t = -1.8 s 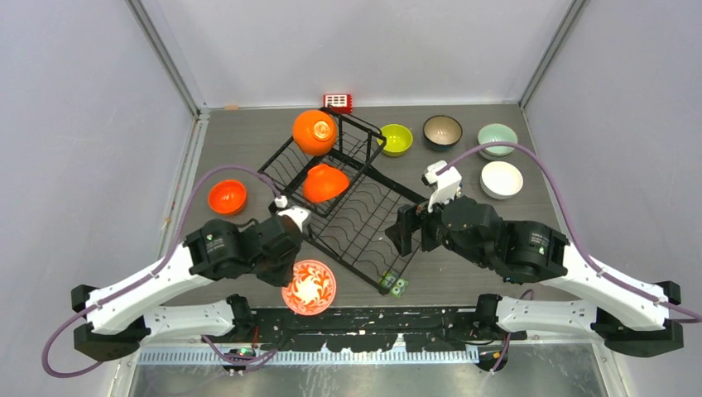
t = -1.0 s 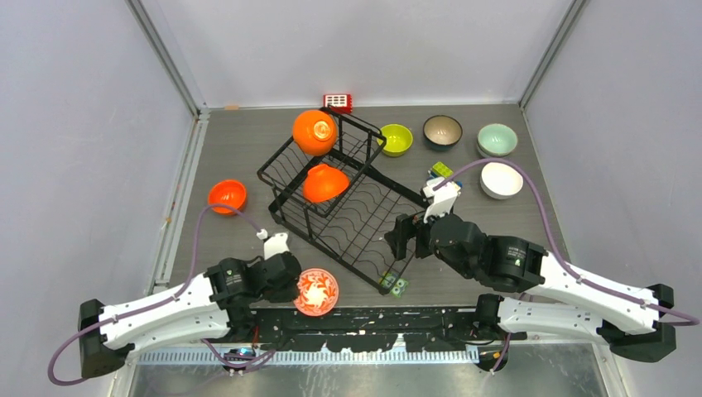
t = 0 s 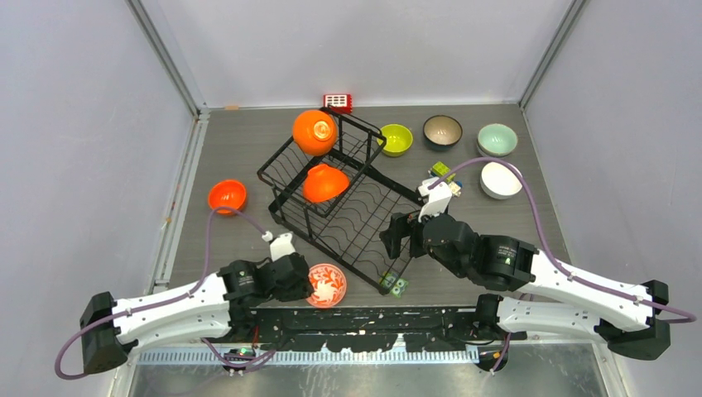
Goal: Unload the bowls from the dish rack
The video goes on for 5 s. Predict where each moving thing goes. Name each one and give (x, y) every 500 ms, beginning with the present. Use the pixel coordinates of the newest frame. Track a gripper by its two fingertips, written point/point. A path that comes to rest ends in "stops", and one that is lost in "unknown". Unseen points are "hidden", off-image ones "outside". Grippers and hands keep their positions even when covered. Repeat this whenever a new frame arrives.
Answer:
robot's left gripper: (301, 290)/(312, 288) (299, 281)/(321, 282) (307, 235)/(329, 251) (301, 190)/(329, 202) (253, 196)/(280, 200) (256, 215)/(282, 217) (253, 222)/(277, 223) (255, 225)/(279, 225) stops
robot's right gripper: (381, 234)/(413, 224) (381, 232)/(413, 219) (372, 203)/(404, 194) (345, 179)/(364, 187) (338, 174)/(348, 190) (336, 177)/(344, 194) (334, 178)/(340, 191) (332, 181)/(337, 192) (333, 181)/(335, 189) (332, 183)/(333, 188) (328, 181)/(328, 183)

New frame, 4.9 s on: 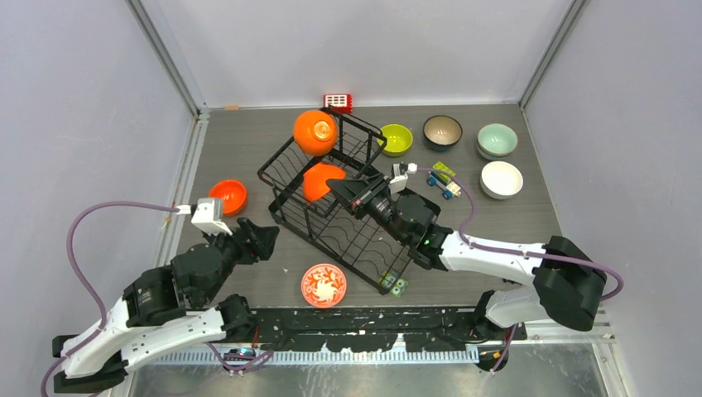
orange bowl: (322, 182) (321, 181) (317, 176) (314, 172) (337, 193) (360, 215) (372, 238) (371, 252) (370, 257) (367, 254) (351, 232)
robot's left gripper: (254, 227)/(278, 227) (251, 228)/(275, 227) (247, 230)/(270, 228) (244, 230)/(267, 228) (245, 215)/(271, 215) (248, 177)/(279, 183) (312, 184)/(342, 204) (310, 195)/(335, 220) (342, 215)/(361, 241) (351, 225)/(355, 229) (339, 217)/(340, 218)
robot's right gripper: (329, 181)/(329, 183) (322, 178)/(322, 179) (319, 173)/(319, 173) (315, 163)/(315, 164) (325, 146)/(325, 146) (364, 221)/(364, 218) (374, 270)/(374, 267) (376, 282)/(375, 280) (379, 280)/(378, 278) (378, 277)/(377, 275) (378, 296)/(368, 257)

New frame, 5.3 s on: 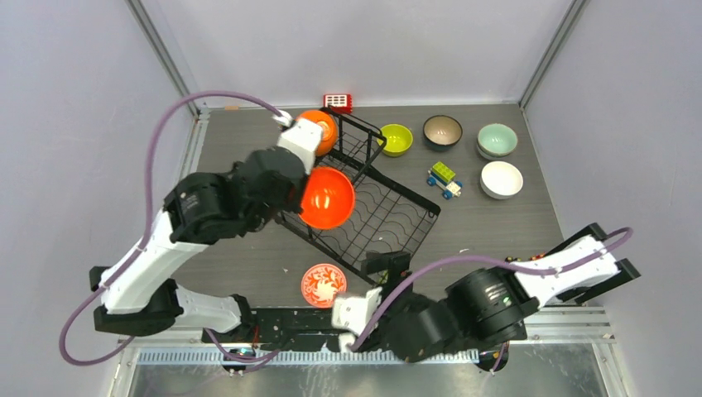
orange bowl: (326, 197) (275, 165) (221, 146) (222, 164) (224, 182) (225, 192) stops
robot's left gripper: (302, 181)/(304, 182) (253, 133)/(255, 133) (201, 160)/(202, 159) (205, 191)/(206, 190) (210, 201)/(211, 200) (211, 210)/(211, 209) (211, 209)/(211, 208) (210, 212)/(214, 206) (201, 214)/(211, 199) (211, 219)/(217, 209) (211, 217)/(217, 208)
robot's right gripper: (361, 299)/(366, 252) (362, 241)/(393, 208) (402, 240)/(427, 222) (389, 252)/(417, 234) (387, 256)/(415, 239) (383, 259)/(411, 241) (382, 260)/(410, 241) (383, 259)/(411, 241) stops

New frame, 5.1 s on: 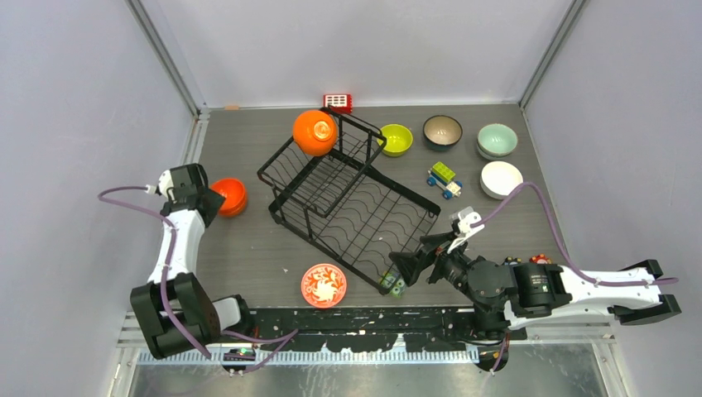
black wire dish rack: (349, 201) (349, 201) (349, 201) (349, 199) (349, 197) (349, 193) (350, 191) (352, 190) stops
green owl toy: (394, 285) (394, 285) (394, 285) (395, 284) (397, 283) (403, 279) (409, 276) (414, 274) (414, 274) stops
robot's left gripper: (211, 216)/(218, 204) (209, 181)/(222, 163) (218, 187)/(233, 169) (218, 190)/(234, 172) (221, 190)/(238, 172) (226, 181)/(243, 164) (239, 143)/(260, 126) (261, 124)/(273, 108) (258, 120)/(269, 103) (253, 123)/(265, 107) (259, 125)/(269, 109)
robot's right gripper: (389, 254)/(418, 237) (396, 220)/(430, 221) (407, 231)/(434, 239) (418, 232)/(430, 236) (432, 221)/(435, 222) (433, 209)/(435, 209) (435, 201)/(437, 201) (424, 195)/(440, 199) (425, 208)/(445, 216) (422, 231)/(430, 234) (429, 224)/(431, 225)

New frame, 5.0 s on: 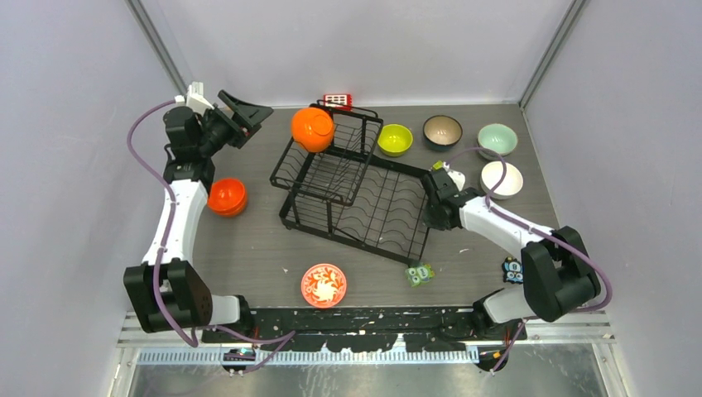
orange bowl with white inside: (313, 129) (315, 129) (315, 129) (315, 129) (316, 129) (317, 129) (320, 129) (321, 128) (323, 125) (326, 119) (332, 108)
robot's left gripper: (260, 125)/(270, 109) (281, 123)/(285, 107) (293, 118)/(295, 104) (298, 118)/(298, 107) (302, 123)/(301, 115) (304, 123)/(303, 116) (310, 124)/(309, 119) (311, 121)/(310, 119) (312, 118)/(311, 117) (319, 109)/(318, 108) (323, 97)/(322, 95)

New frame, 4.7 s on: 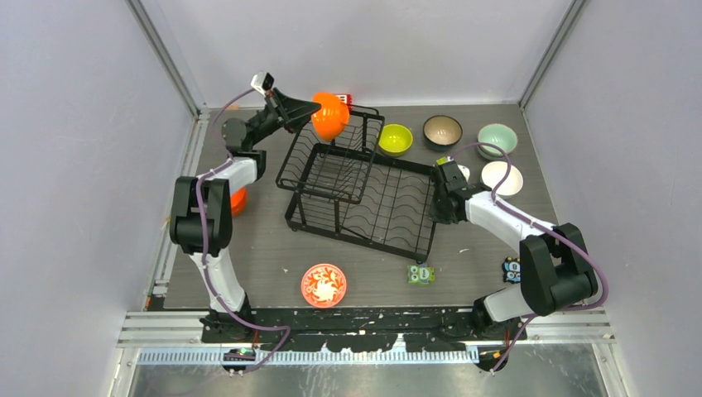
orange bowl with white inside: (329, 115) (333, 104) (340, 125) (349, 185) (359, 245) (363, 282) (361, 290) (359, 298) (358, 302) (360, 299) (367, 289)
robot's left gripper: (322, 106)/(321, 104) (324, 91)/(323, 90) (334, 110)/(334, 110) (376, 227)/(377, 229) (379, 286)/(379, 289) (362, 315)/(361, 318) (355, 328)/(354, 331) (353, 325)/(352, 328) (353, 326)/(352, 329) (354, 327)/(353, 330) (349, 296)/(348, 340)
robot's right gripper: (434, 219)/(436, 219) (420, 209)/(438, 215) (431, 191)/(460, 202) (442, 192)/(469, 205) (439, 217)/(462, 225) (434, 242)/(456, 239) (401, 268)/(423, 257) (373, 280)/(388, 273) (372, 285)/(383, 279) (377, 288)/(379, 287) (380, 283)/(381, 282)

